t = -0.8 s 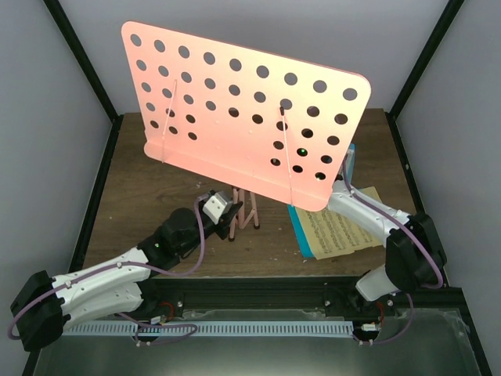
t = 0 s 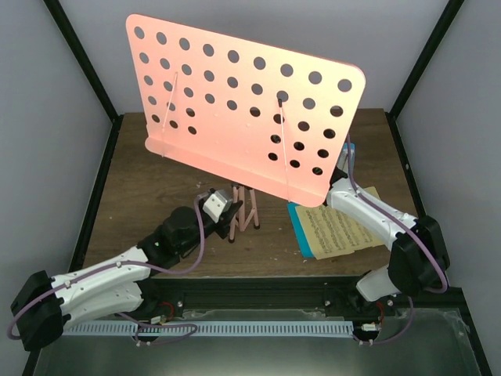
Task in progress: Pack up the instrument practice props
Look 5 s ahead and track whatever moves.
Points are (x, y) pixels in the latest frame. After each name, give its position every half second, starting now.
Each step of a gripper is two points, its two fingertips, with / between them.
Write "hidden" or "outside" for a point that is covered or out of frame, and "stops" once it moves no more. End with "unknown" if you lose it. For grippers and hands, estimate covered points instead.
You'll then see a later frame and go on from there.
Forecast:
pink perforated music stand: (246, 127) (246, 127) (249, 122) (256, 115) (263, 121) (264, 144) (265, 167) (260, 186) (258, 197) (249, 202) (242, 205)
robot's left gripper: (239, 200)/(242, 203) (217, 196)/(241, 215) (222, 190)/(244, 209) (237, 184)/(260, 203) (242, 178)/(261, 189) (234, 186)/(246, 194) (219, 210)/(231, 218) (219, 222)/(230, 228) (220, 224)/(231, 230) (219, 228)/(229, 234) (206, 225)/(217, 229)
robot's right gripper: (229, 164)/(229, 157) (230, 164)/(230, 157) (230, 158)/(230, 151) (231, 153)/(232, 146) (236, 147)/(238, 141) (237, 144)/(240, 139) (238, 157)/(240, 157) (240, 173)/(242, 175) (243, 178)/(246, 180) (247, 183)/(254, 184) (253, 188)/(264, 188)

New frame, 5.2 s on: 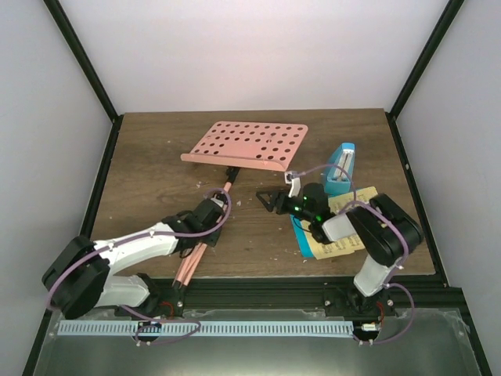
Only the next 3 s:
pink perforated music stand: (240, 204) (246, 195) (248, 190) stops
robot's left gripper: (206, 223)/(217, 228) (212, 214)/(222, 219) (215, 208)/(225, 213) (220, 196)/(233, 203) (227, 170)/(252, 181) (122, 157)/(147, 146) (125, 187)/(149, 177)
robot's right gripper: (257, 193)/(268, 192) (279, 201)/(297, 195) (293, 186)/(319, 182) (294, 188)/(321, 185) (295, 163)/(323, 159) (376, 145)/(401, 158) (348, 190)/(373, 197)

